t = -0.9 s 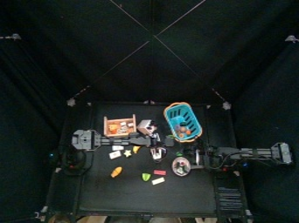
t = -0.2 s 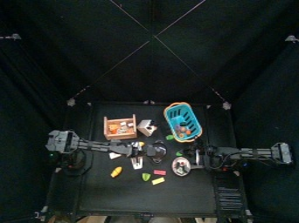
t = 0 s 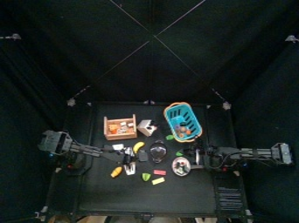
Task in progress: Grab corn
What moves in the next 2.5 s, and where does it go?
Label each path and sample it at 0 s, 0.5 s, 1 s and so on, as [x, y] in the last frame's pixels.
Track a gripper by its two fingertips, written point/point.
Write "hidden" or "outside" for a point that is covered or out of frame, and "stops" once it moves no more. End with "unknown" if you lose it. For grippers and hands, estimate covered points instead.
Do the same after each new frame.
robot's left gripper: [137, 158]/[138, 168] [121, 161]/[124, 171] [113, 169]/[117, 178] [114, 171]/[118, 181] [114, 172]/[118, 181] [117, 170]/[120, 177]

